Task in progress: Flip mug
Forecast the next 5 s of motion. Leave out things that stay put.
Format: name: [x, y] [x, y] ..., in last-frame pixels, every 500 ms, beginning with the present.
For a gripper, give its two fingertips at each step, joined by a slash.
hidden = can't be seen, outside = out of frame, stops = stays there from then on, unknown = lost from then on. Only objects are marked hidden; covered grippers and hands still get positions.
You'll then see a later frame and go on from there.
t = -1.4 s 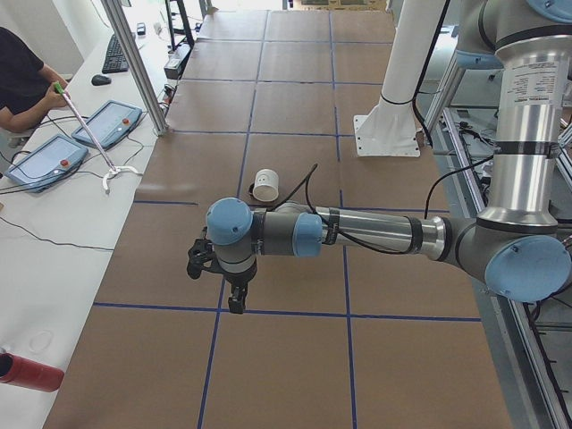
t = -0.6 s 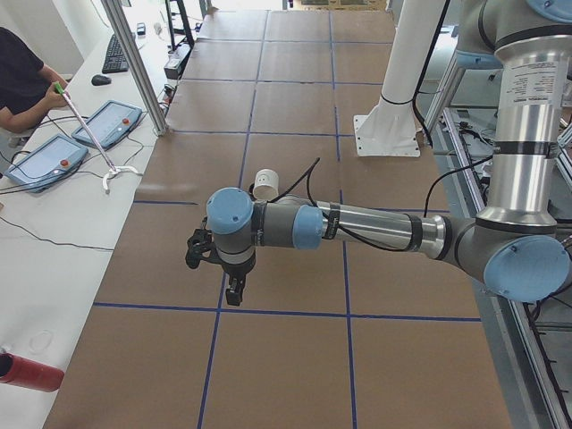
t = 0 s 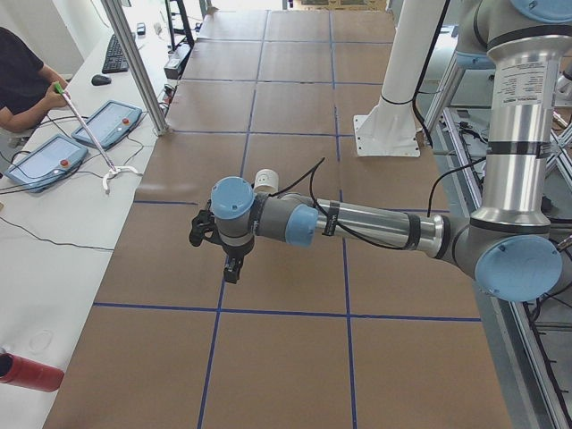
robot's left gripper: [239, 267]/[247, 238] [254, 238]/[254, 211] [264, 227]/[260, 201] [261, 201]/[257, 176] [261, 189]/[264, 166] [260, 197]/[265, 175] [264, 195]/[268, 172] [265, 192]/[269, 171] [264, 188]/[268, 168] [263, 186]/[266, 168] [264, 179]/[265, 173]

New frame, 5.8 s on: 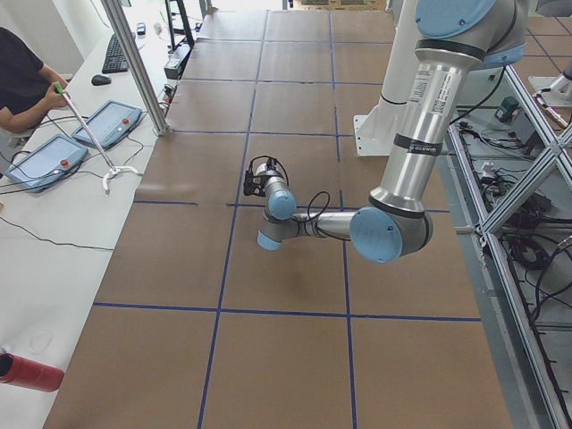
white mug with black handle: [265, 179] [260, 154] [256, 130] [264, 125] [271, 121] [274, 123] stops
robot's left gripper: [268, 161]/[268, 159] [258, 138]/[258, 137] [250, 118]/[249, 117] [261, 115]/[261, 114] [270, 116]/[269, 115] [272, 119]/[272, 118] [274, 122]/[274, 122] [275, 123]/[274, 118] [272, 113]/[269, 101] [258, 114]/[258, 99] [223, 137]/[230, 122]

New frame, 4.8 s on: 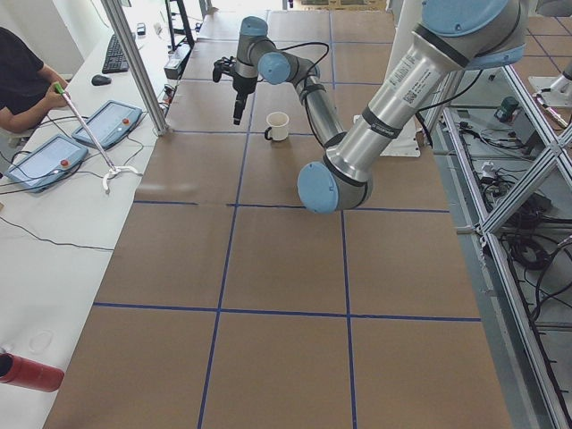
robot's left gripper: [236, 125]/[241, 110] [198, 184]/[213, 165] [204, 288]/[222, 258] [230, 329]/[244, 294] [236, 321]/[246, 287] [232, 307]/[244, 275] [237, 306]/[246, 274] [237, 303]/[246, 270] stops

